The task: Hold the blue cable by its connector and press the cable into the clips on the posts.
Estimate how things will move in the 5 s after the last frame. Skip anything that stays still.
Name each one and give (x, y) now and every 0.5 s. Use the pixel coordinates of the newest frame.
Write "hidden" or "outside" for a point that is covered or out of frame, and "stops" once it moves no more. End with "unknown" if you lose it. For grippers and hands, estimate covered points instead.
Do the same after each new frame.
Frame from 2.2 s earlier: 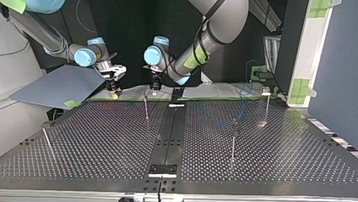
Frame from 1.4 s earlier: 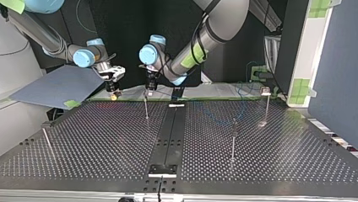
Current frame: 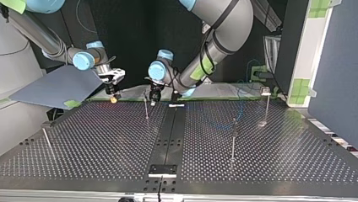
robot's left gripper: (153, 105) (156, 108) (160, 108) (161, 106) (149, 102) (151, 99) (153, 95) (151, 93) (149, 92) (148, 89) (148, 88)

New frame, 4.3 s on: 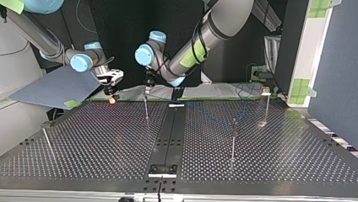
robot's left gripper: (149, 90) (148, 89) (149, 88) (150, 87) (152, 89) (158, 89) (163, 85) (168, 74) (171, 58) (176, 47) (176, 46)
robot's right gripper: (115, 98) (115, 98) (115, 98) (114, 98) (114, 98) (113, 97) (112, 97) (105, 98) (94, 102) stops

